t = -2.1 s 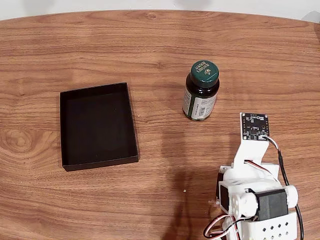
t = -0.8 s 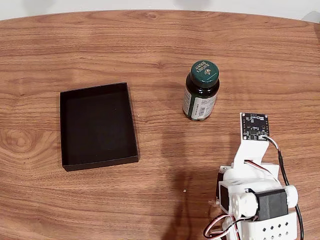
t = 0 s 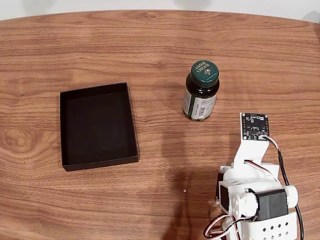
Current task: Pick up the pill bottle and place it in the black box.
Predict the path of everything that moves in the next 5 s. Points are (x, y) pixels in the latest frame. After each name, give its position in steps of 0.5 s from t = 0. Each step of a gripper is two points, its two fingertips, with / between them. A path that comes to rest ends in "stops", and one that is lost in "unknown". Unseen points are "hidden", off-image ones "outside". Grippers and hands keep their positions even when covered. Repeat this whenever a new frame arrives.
gripper: (233, 119)/(233, 119) (233, 119)/(233, 119) (233, 119)/(233, 119) (233, 119)/(233, 119) (230, 119)/(230, 120) (231, 107)/(230, 115) (233, 80)/(230, 100) (238, 61)/(233, 84) (241, 56)/(235, 78) (233, 59)/(227, 79) (227, 50)/(222, 69)

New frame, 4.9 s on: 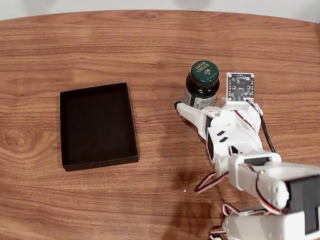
green pill bottle: (202, 91) (202, 91) (199, 82) (183, 87) (166, 92) (150, 97) (114, 113) (97, 104) (90, 104) (94, 105) (96, 105)
gripper: (229, 52)/(224, 71) (223, 44)/(219, 61) (216, 39)/(214, 51) (201, 45)/(200, 57) (188, 45)/(185, 55) (163, 50)/(158, 60) (117, 63)/(113, 75) (99, 57)/(96, 68) (94, 63)/(91, 72) (100, 67)/(99, 76) (102, 67)/(100, 76)

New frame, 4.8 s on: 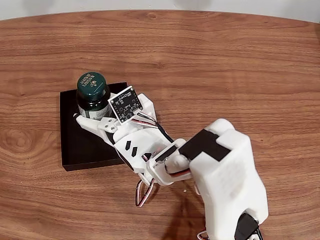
gripper: (101, 66)/(100, 75) (105, 72)/(103, 82) (112, 73)/(110, 84) (126, 69)/(124, 80) (172, 51)/(169, 59) (201, 53)/(200, 57) (225, 90)/(225, 90) (215, 120)/(215, 120) (219, 124)/(219, 124) (222, 120)/(222, 120) (222, 120)/(222, 120)

